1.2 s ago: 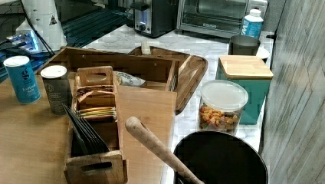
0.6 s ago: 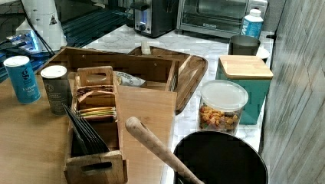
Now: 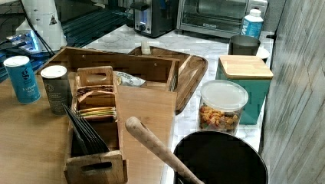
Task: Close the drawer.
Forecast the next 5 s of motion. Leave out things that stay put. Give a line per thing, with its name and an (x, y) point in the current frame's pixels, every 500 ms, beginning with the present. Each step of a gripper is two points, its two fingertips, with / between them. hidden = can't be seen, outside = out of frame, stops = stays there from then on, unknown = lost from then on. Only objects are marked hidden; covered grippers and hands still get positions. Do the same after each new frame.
wooden drawer: (110, 78) (110, 78) (110, 78) (110, 78) (109, 80) (108, 82) (106, 86) hidden hidden hidden hidden
robot gripper: outside outside outside (138, 59)/(139, 57) (132, 61)/(134, 59) (126, 63)/(128, 61) (122, 67)/(124, 65) (116, 75)/(118, 73) (105, 84)/(107, 82) (110, 85)/(112, 83) (109, 85)/(112, 83)

